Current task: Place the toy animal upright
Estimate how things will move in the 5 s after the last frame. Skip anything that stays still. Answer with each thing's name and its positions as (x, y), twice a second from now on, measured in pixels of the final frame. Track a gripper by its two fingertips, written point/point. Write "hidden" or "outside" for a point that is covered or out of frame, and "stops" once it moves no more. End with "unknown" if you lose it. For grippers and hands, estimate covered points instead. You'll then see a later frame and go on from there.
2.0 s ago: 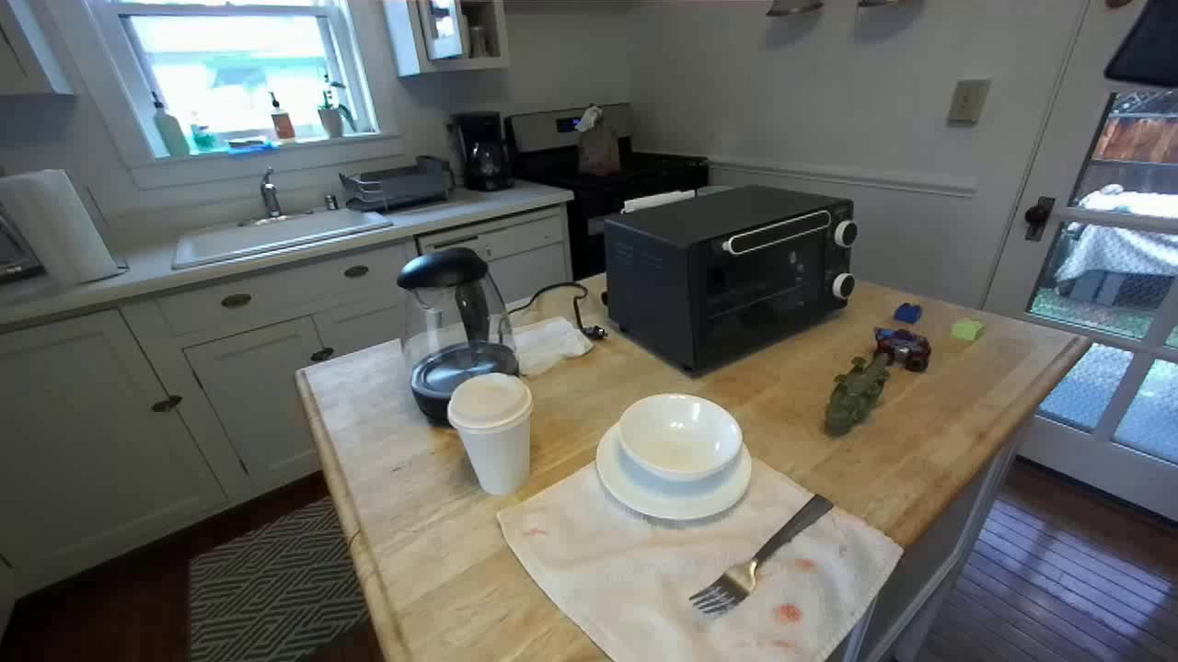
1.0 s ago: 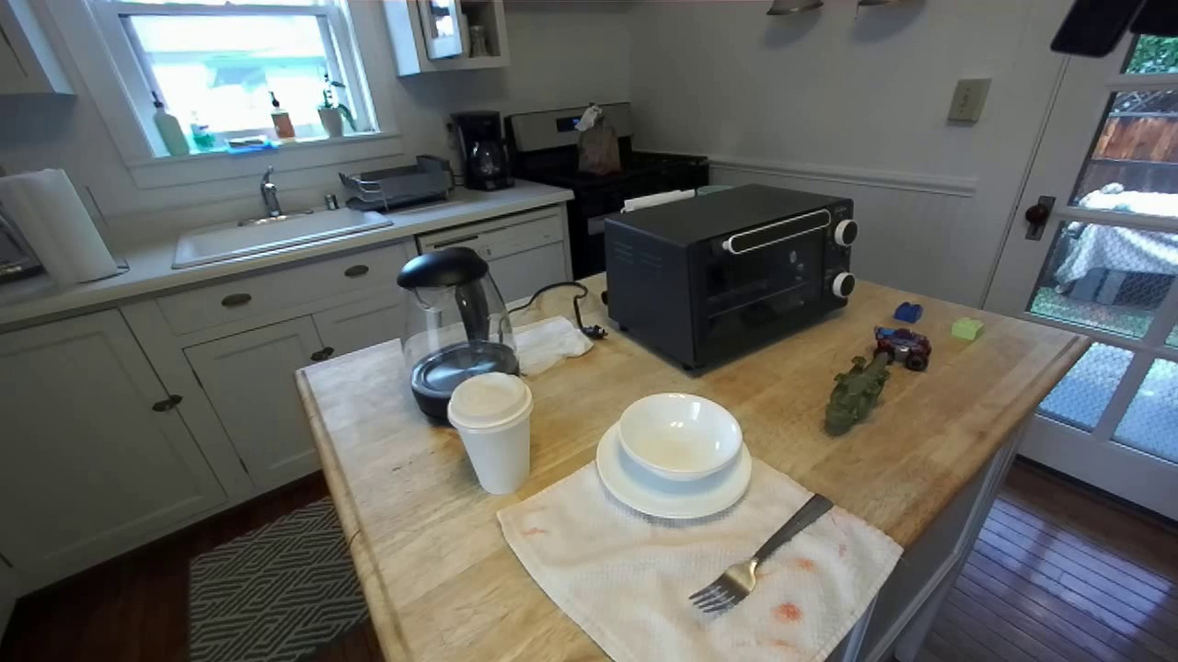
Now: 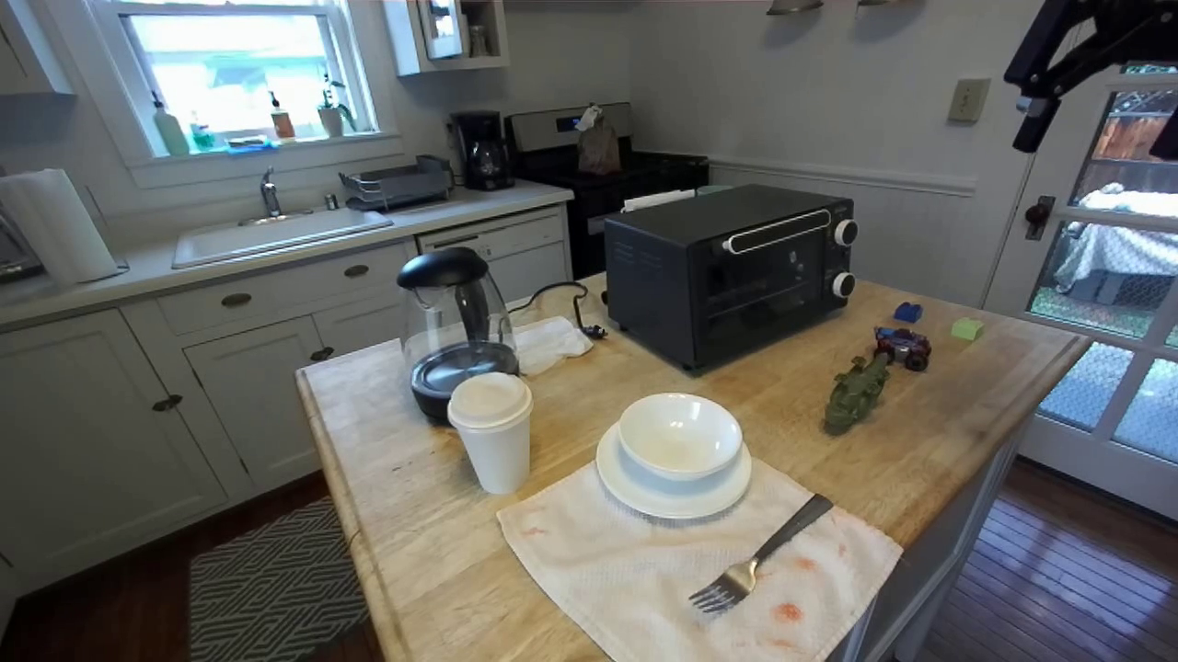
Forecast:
gripper: (1157, 159)/(1028, 151) (1141, 178)/(1015, 167) (1140, 182)/(1015, 171) (1106, 235)/(990, 220) (1058, 279)/(956, 255) (1054, 277)/(953, 253) (1035, 291)/(939, 270) (995, 314)/(910, 295) (956, 338)/(878, 322) (926, 352)/(852, 338) (935, 373)/(860, 361)

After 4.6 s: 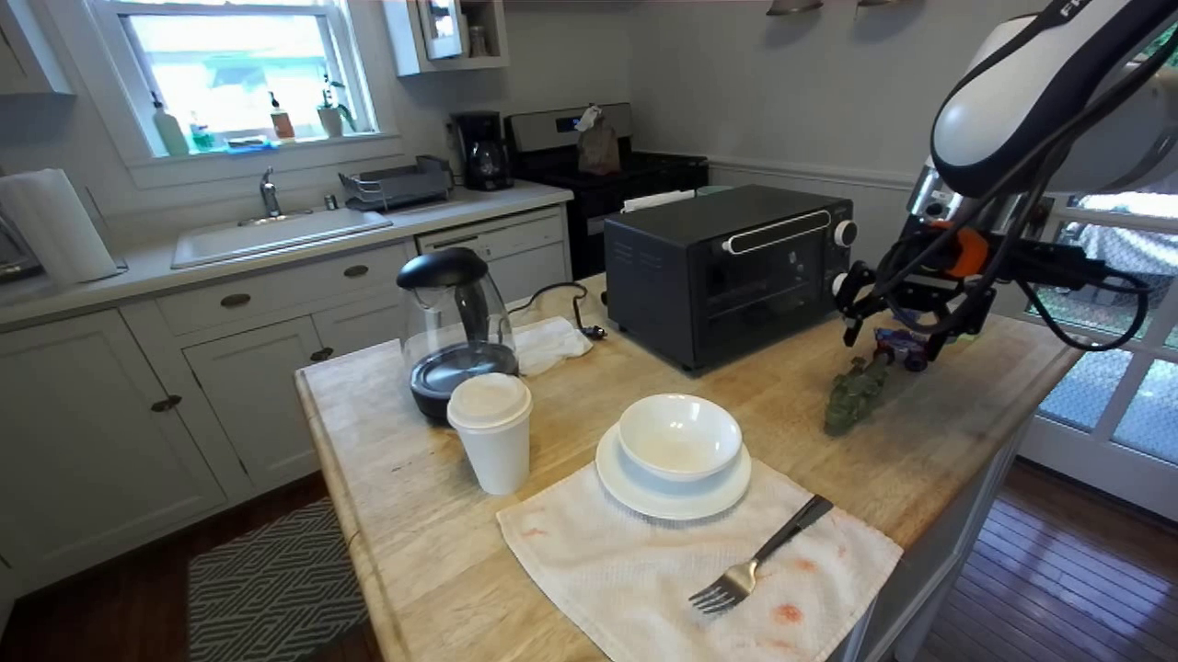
green toy dinosaur: (856, 393) (856, 393) (856, 393) (856, 393) (856, 393) (857, 394) (878, 410) (893, 421) stops
gripper: (925, 357)/(852, 344) (936, 375)/(862, 362) (926, 366)/(854, 352) (917, 363)/(847, 347) (911, 370)/(841, 355) (916, 385)/(845, 372) (945, 393)/(869, 386) (947, 393)/(871, 387) (949, 390)/(872, 385) (962, 379)/(879, 377) (945, 386)/(862, 381)

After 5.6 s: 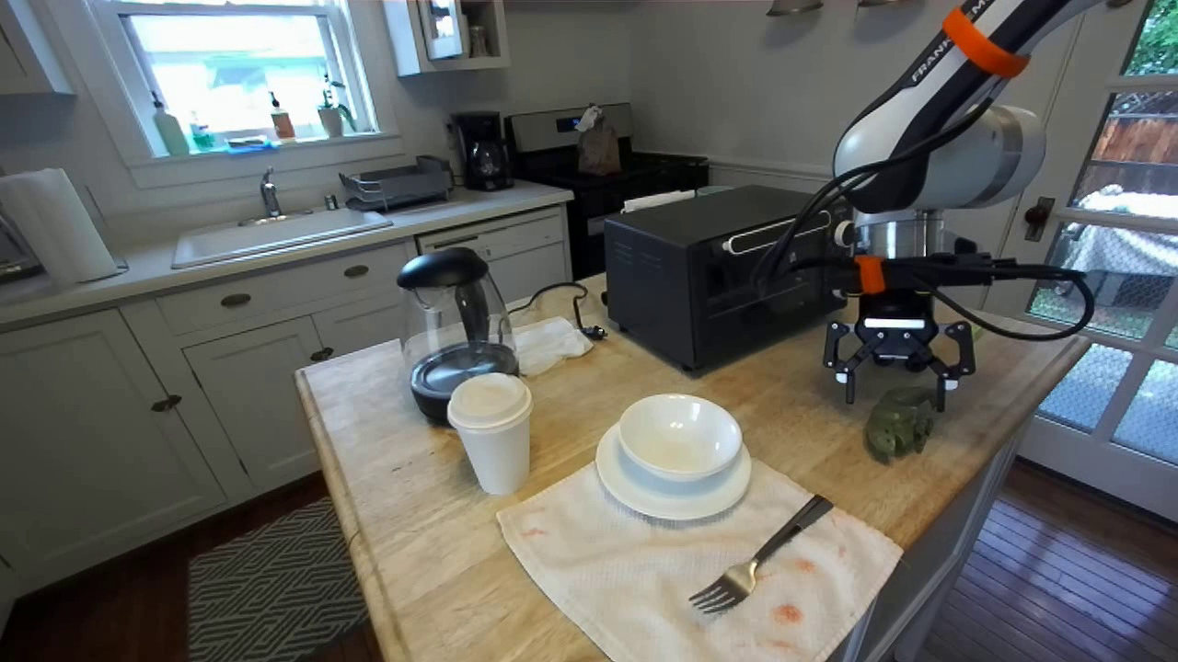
gripper: (937, 410)/(855, 403) (920, 420)/(871, 416) (928, 417)/(863, 411) (940, 410)/(854, 407) (925, 403)/(841, 401) (922, 413)/(839, 412) (925, 414)/(843, 412) (929, 421)/(852, 421) (921, 427)/(862, 427) (898, 432)/(880, 432) (902, 424)/(864, 423)

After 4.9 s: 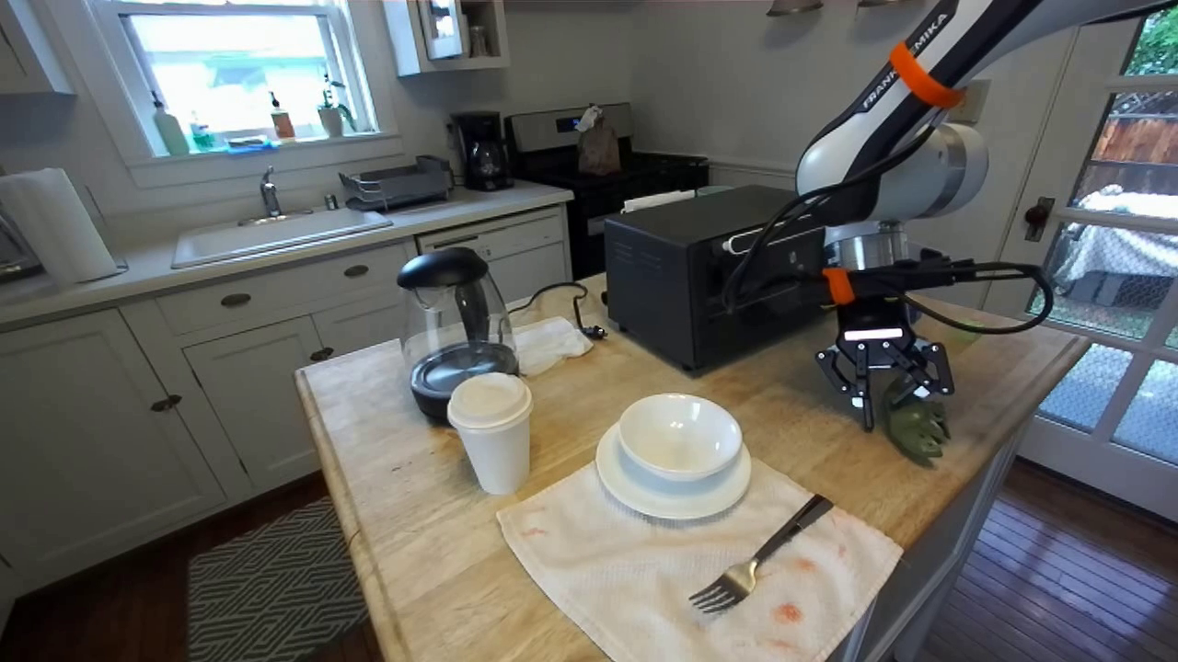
green toy dinosaur: (915, 421) (932, 423) (952, 423) (952, 423) (952, 423) (951, 423) (935, 422) (919, 412) (878, 389) (851, 380) (829, 376)
gripper: (899, 428)/(873, 428) (918, 405)/(850, 405) (928, 385)/(847, 386) (977, 374)/(893, 388) (973, 392)/(890, 408) (972, 407)/(893, 419) (958, 416)/(911, 423) (938, 408)/(897, 412) (889, 384)/(852, 380) (874, 374)/(840, 364) (842, 363)/(812, 349)

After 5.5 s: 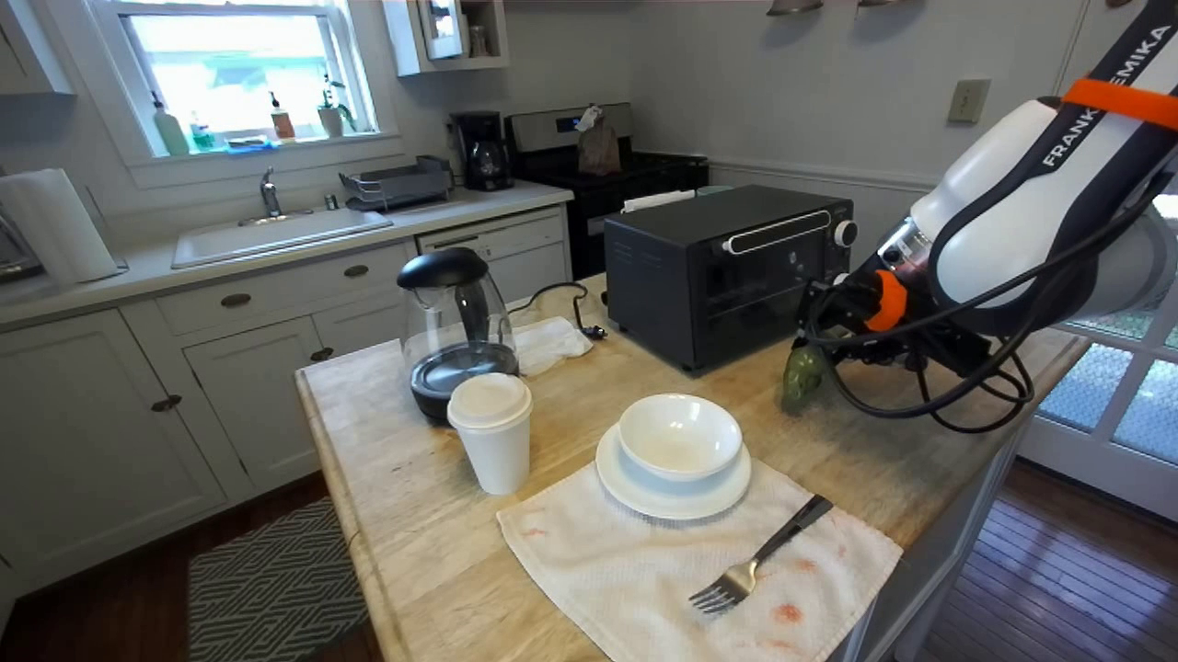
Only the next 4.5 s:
green toy dinosaur: (806, 371) (808, 373) (803, 364) (793, 359) stops
gripper: (826, 366)/(798, 349) (829, 368)/(801, 352) (823, 360)/(797, 343) (808, 355)/(786, 337) (798, 354)/(777, 336) (800, 356)/(774, 335) (812, 360)/(769, 325) (808, 338)/(764, 304) (832, 331)/(778, 303) (862, 336)/(795, 319)

